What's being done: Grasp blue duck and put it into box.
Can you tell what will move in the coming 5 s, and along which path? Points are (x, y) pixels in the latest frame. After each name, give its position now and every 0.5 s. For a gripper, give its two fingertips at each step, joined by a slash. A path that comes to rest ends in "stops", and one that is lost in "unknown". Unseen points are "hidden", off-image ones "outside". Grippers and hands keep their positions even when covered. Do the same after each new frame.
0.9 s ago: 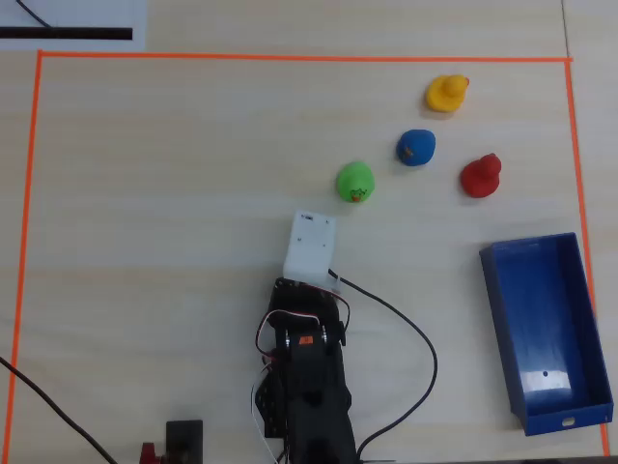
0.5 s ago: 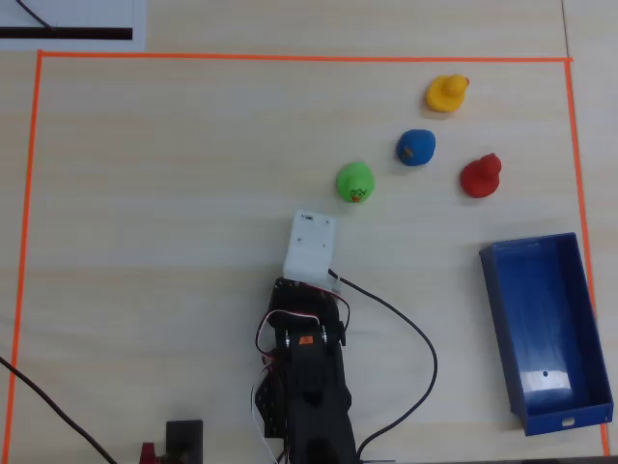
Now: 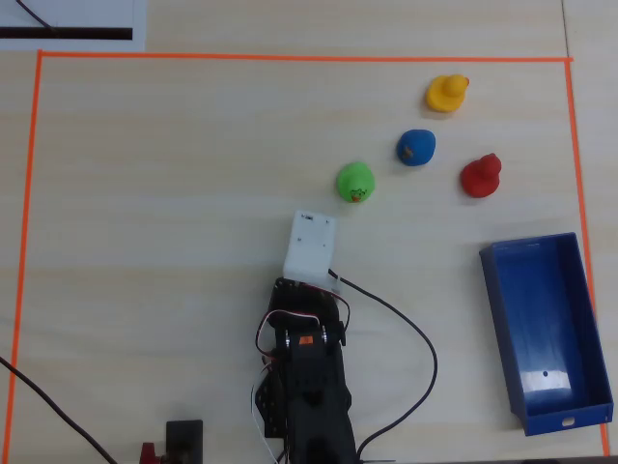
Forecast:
blue rubber duck: (416, 147) (416, 147) (416, 147) (416, 147) (416, 147) (416, 147) (416, 147) (417, 147) (417, 147) (425, 151) (337, 142)
gripper: (298, 287)/(292, 285) (295, 287)/(289, 286) (323, 263)/(311, 257) (476, 158)/(447, 123) (461, 164)/(433, 134) (453, 165)/(424, 135) (441, 160)/(411, 133) (441, 155)/(412, 128) (435, 156)/(406, 131) (436, 158)/(428, 150) (344, 149)/(337, 142)

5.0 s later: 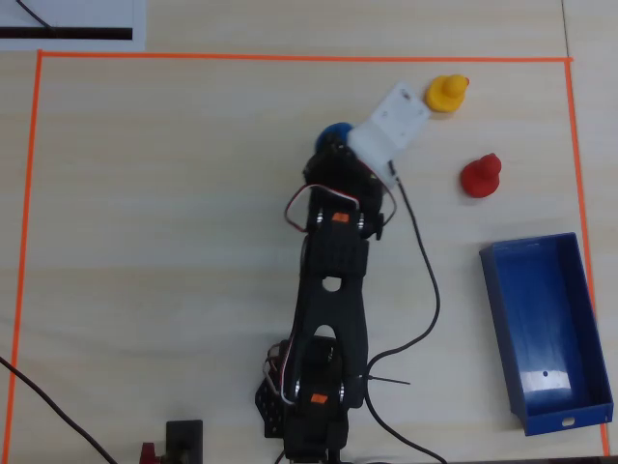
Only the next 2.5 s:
blue rubber duck: (337, 142) (368, 144) hidden hidden hidden (534, 300)
gripper: (344, 149)/(337, 142) (390, 154)/(383, 147) (544, 304)/(541, 294) (555, 318)/(550, 305) (564, 280)/(553, 243) (335, 214)/(335, 214)

